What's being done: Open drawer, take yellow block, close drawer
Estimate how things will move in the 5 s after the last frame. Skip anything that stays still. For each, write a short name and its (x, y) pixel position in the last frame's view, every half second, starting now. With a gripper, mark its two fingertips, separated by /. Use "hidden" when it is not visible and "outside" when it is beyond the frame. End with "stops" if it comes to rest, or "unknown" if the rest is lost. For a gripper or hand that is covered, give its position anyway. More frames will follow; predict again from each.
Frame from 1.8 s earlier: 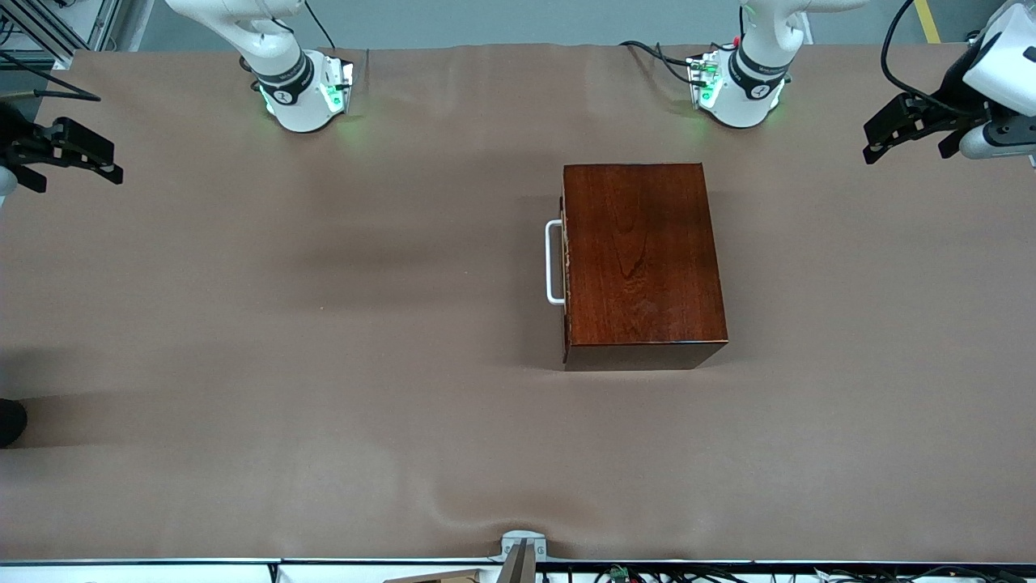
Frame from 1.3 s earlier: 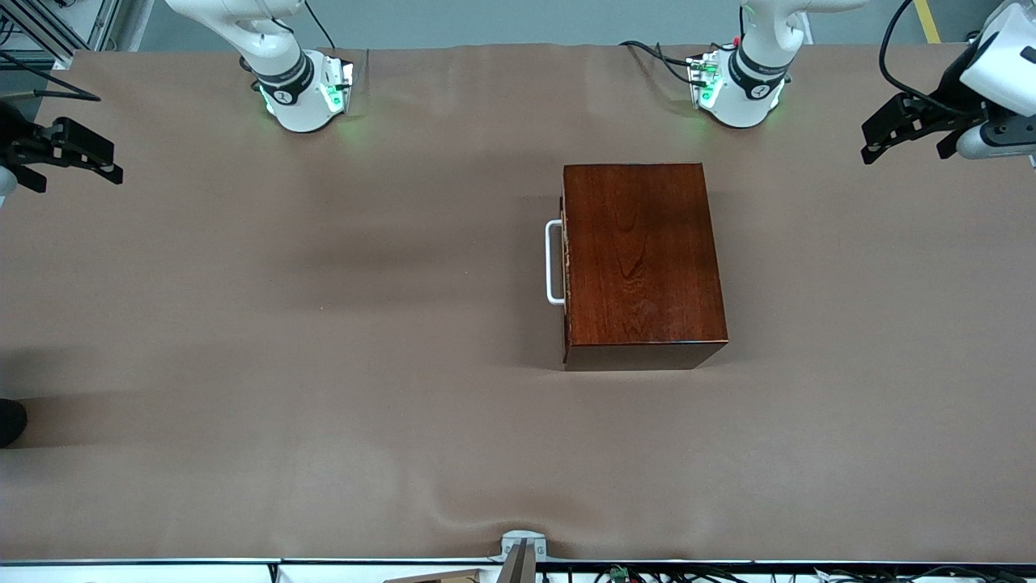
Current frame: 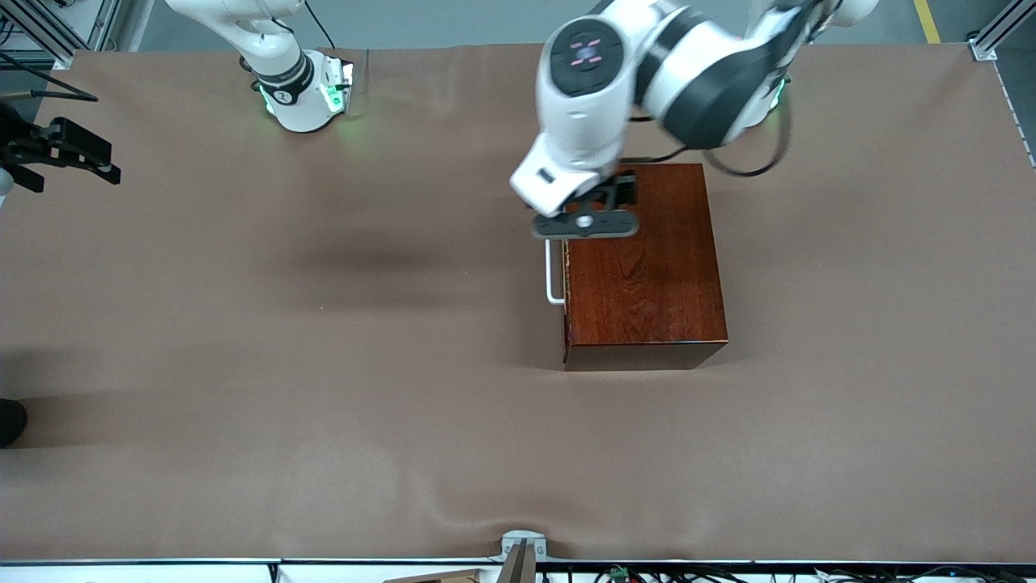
wooden drawer with white handle: (628, 264) (628, 264) (628, 264) (628, 264) (628, 264) (628, 264) (628, 264) (615, 264) (604, 264) (591, 264) (574, 264)
yellow block: hidden hidden hidden hidden hidden hidden hidden hidden (573, 246) (561, 246) (545, 246)
robot's left gripper: (551, 213)/(609, 210) (506, 244)/(556, 232) (494, 253)/(538, 237) (502, 262)/(545, 247) (506, 264)/(549, 253) (511, 265)/(554, 259) (513, 266)/(555, 261) (500, 271)/(543, 264) (482, 272)/(525, 264) (472, 273)/(516, 264) (451, 272)/(496, 264)

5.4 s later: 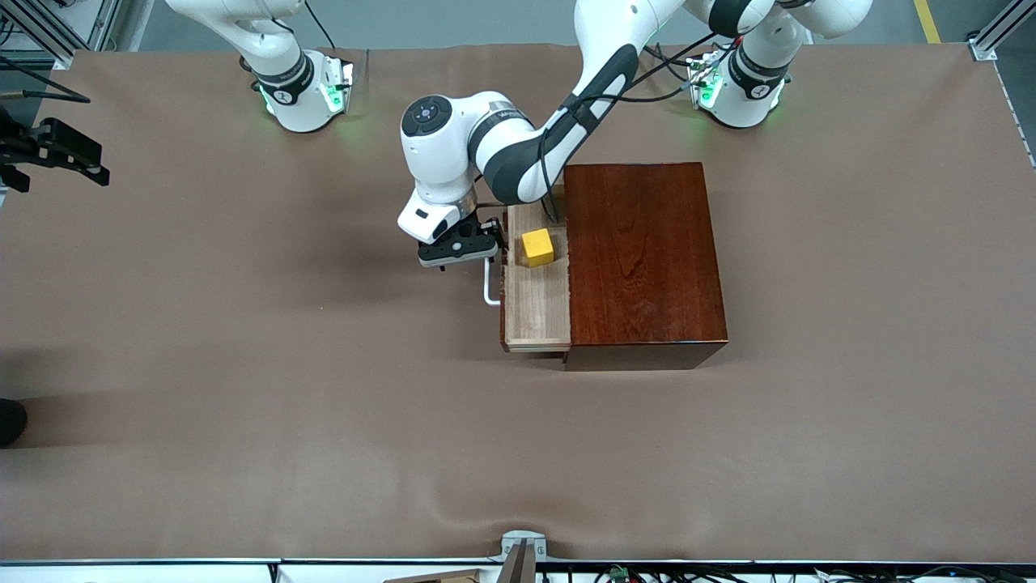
robot's left gripper: (444, 270)/(490, 261) (441, 257)/(491, 246) (585, 247)/(649, 224) (762, 241)/(833, 220) (843, 222)/(917, 208) (859, 214)/(931, 206) (854, 201)/(926, 196) (865, 194)/(938, 194) stops
robot's right gripper: (31, 185)/(105, 179) (19, 196)/(96, 192) (71, 198)/(139, 211) (168, 203)/(218, 231) (260, 189)/(301, 229) (341, 185)/(373, 231) (417, 194)/(442, 241) (486, 208)/(502, 255) (510, 216)/(524, 260) (524, 217)/(539, 259) (533, 227)/(544, 255)

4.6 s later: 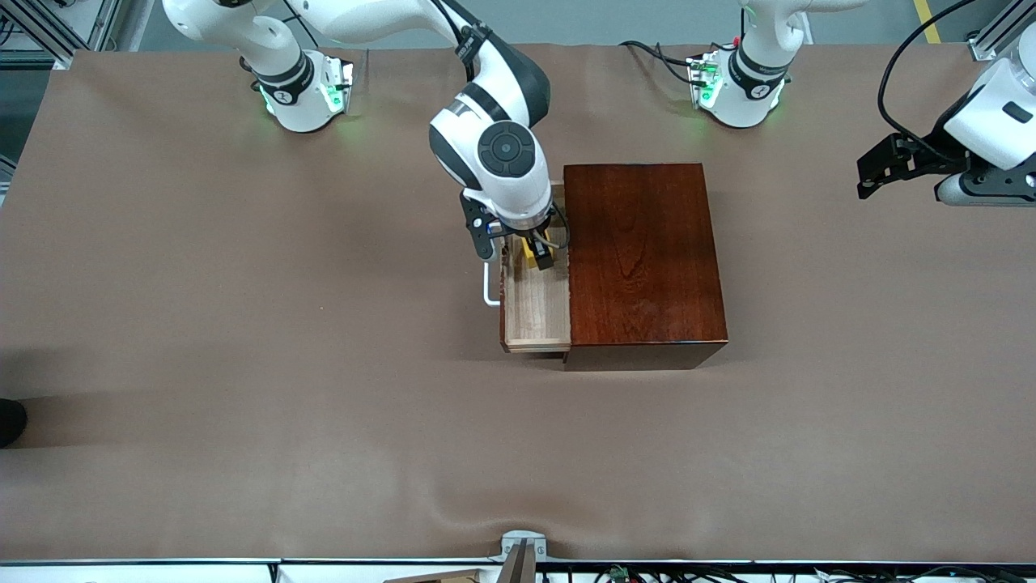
yellow block: (537, 246) (537, 245) (535, 245) (526, 251) (485, 270) (391, 282) (303, 286) (255, 300) (223, 311) stops
robot's left gripper: (869, 190)/(943, 191) (864, 190)/(937, 192) (856, 188)/(931, 191) (828, 179)/(904, 185) (763, 168)/(835, 167) (648, 172)/(712, 161) (540, 191)/(595, 171) (469, 228)/(512, 201) (442, 254)/(477, 225) (440, 274)/(469, 244) (452, 285)/(479, 253)
robot's right gripper: (527, 217)/(542, 258) (535, 229)/(543, 253) (537, 228)/(547, 251) (531, 236)/(540, 261) (489, 248)/(500, 276) (378, 263)/(397, 290) (288, 272)/(314, 292) (234, 288)/(264, 299) (203, 305)/(232, 307) (203, 304)/(229, 304) (204, 299)/(228, 299)

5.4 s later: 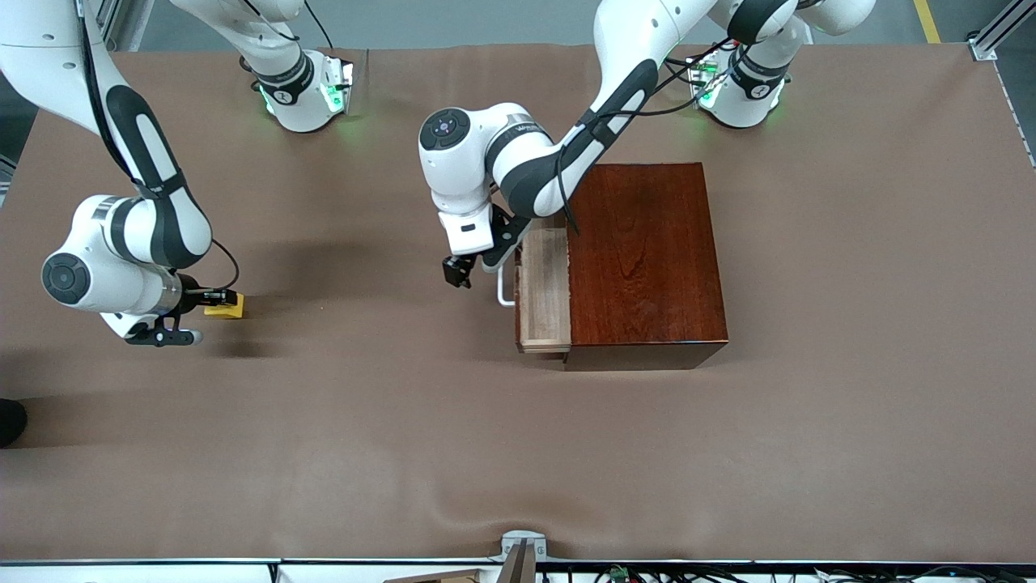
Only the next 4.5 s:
wooden drawer with white handle: (581, 264) (604, 264) (628, 264) stops
robot's left gripper: (467, 287)/(493, 254) (492, 292)/(516, 255) (517, 293)/(537, 254) (522, 292)/(541, 253) (514, 275)/(543, 234) (619, 273)/(660, 230) (744, 256)/(798, 223) (840, 220)/(908, 206) (878, 188)/(954, 186) (876, 148)/(953, 148)
robot's right gripper: (207, 299)/(231, 300) (195, 295)/(235, 297) (183, 291)/(225, 292) (149, 294)/(199, 291) (123, 289)/(181, 280) (95, 238)/(165, 231) (80, 192)/(155, 183) (91, 198)/(162, 189) (61, 191)/(136, 178) (56, 189)/(132, 176)

